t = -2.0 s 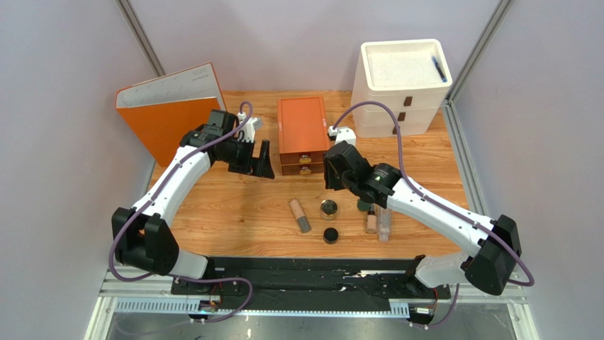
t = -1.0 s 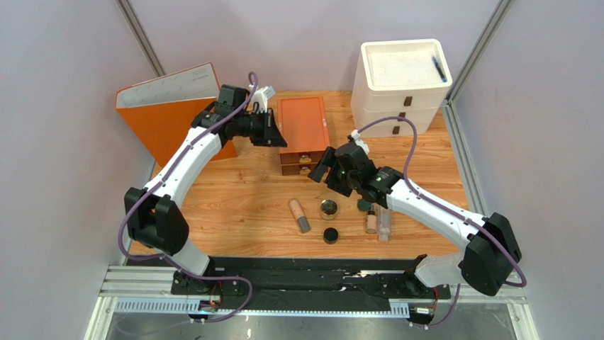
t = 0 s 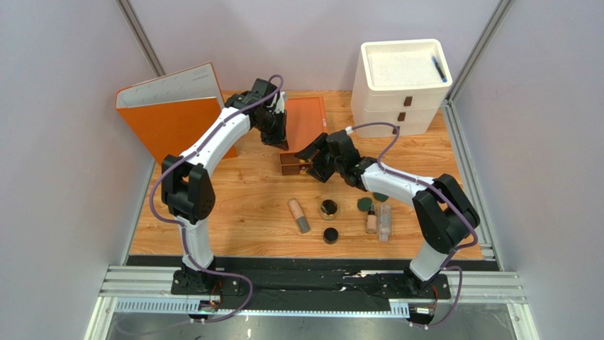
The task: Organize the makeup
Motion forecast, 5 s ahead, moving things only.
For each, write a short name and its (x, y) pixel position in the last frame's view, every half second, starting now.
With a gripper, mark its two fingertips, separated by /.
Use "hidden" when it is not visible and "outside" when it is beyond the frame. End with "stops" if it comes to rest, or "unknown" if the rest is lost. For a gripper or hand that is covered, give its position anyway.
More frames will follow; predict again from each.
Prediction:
clear upper drawer with gold knob: (303, 136) (303, 138) (304, 143) (306, 155) (306, 161) stops
robot's right gripper: (296, 154)/(307, 169) (303, 159)/(310, 169) (304, 162)/(306, 165) (306, 181)/(308, 184) (309, 186)/(322, 194) (355, 207)/(369, 211) (367, 223)/(379, 225) (363, 225)/(374, 226) (364, 223)/(372, 223) (355, 179)/(363, 181) (325, 166)/(332, 165)

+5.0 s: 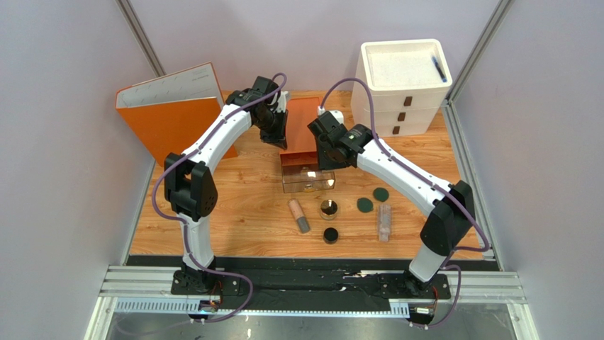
tall clear bottle: (384, 221) (384, 221) (384, 221) (384, 221) (380, 216) (362, 178) (330, 161) (309, 164) (299, 169) (290, 174) (288, 175)
robot's right gripper: (325, 166)/(332, 165) (311, 168)/(318, 167) (320, 164)/(337, 163) (377, 214)/(395, 219) (379, 226)/(383, 227) (369, 189)/(378, 191) (320, 166)/(330, 166) (304, 168)/(314, 167) (287, 176)/(310, 173) (291, 179)/(313, 173) (295, 236)/(311, 223)

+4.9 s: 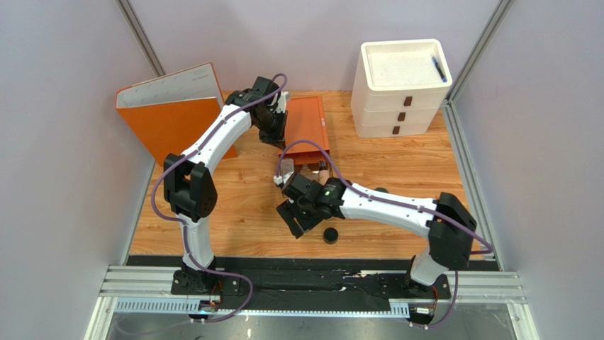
clear upper drawer with gold knob: (307, 169) (306, 169) (306, 167) (306, 167) (306, 167) (306, 167) (303, 168) (303, 167) (301, 156) (299, 140) (297, 137)
beige tube with grey cap: (299, 216) (294, 218) (295, 219) hidden hidden (304, 174) (305, 175) (304, 175) hidden hidden hidden
robot's right gripper: (295, 233)/(311, 220) (291, 229)/(302, 219) (297, 224)/(298, 223) (300, 214)/(303, 211) (315, 183)/(319, 181) (308, 176)/(314, 173) (314, 171)/(320, 168) (318, 201)/(318, 201) (306, 182)/(306, 182) (308, 162)/(308, 162) (311, 158)/(311, 158)

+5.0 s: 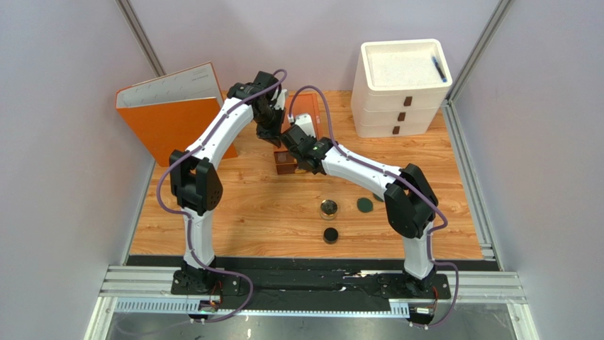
clear lower drawer with gold knob: (297, 147) (297, 148) (297, 148) (297, 148) (297, 148) (297, 148) (297, 148) (297, 148) (297, 151) (298, 159) (298, 164)
robot's left gripper: (279, 145)/(279, 145) (277, 144)/(277, 144) (279, 127)/(279, 127) (286, 129)/(286, 129) stops
robot's right gripper: (311, 158)/(311, 158) (310, 160)/(310, 160) (300, 171)/(317, 175) (302, 176)/(313, 188) (296, 175)/(303, 188) (297, 171)/(300, 185) (297, 169)/(298, 183) (298, 165)/(299, 179) (296, 167)/(297, 179) (299, 181)/(302, 190) (300, 179)/(312, 193)

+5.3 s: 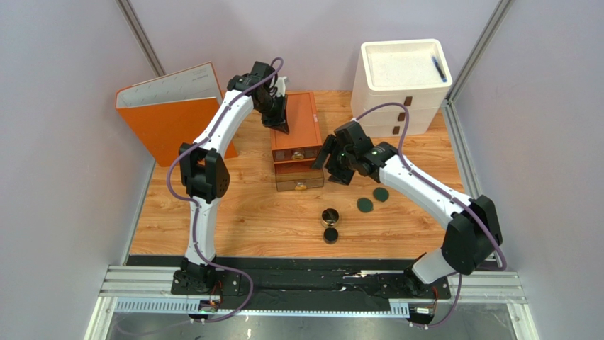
dark green round pad: (364, 204) (364, 204) (363, 202) (361, 199) hidden hidden (311, 175) stops
robot's right gripper: (312, 168)/(329, 178) (355, 206)/(379, 211) (356, 204)/(375, 208) (360, 200)/(360, 200) (324, 173)/(324, 173) (301, 170)/(318, 170) (326, 172)/(347, 174) (367, 191)/(387, 196) (375, 193)/(376, 193) (347, 183)/(347, 183) (306, 167)/(306, 167)

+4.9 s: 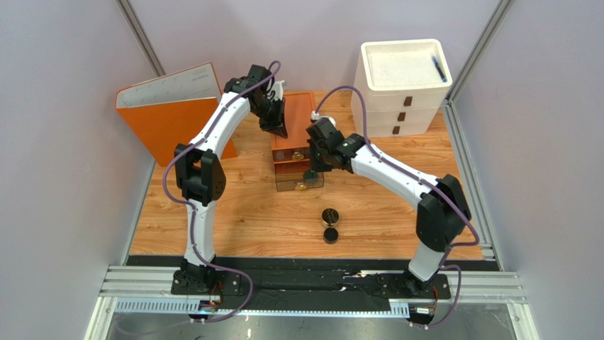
round jar with gold lid: (329, 218) (329, 218) (329, 218) (329, 218) (329, 215) (319, 181) (314, 172) stops
robot's right gripper: (314, 168)/(314, 168) (292, 170)/(311, 168) (315, 191)/(335, 189) (320, 218)/(340, 214) (325, 221)/(340, 217) (308, 184)/(323, 181) (306, 174)/(320, 172) (308, 171)/(323, 170) (305, 173)/(321, 172) (303, 169)/(328, 166) (318, 229)/(341, 220)

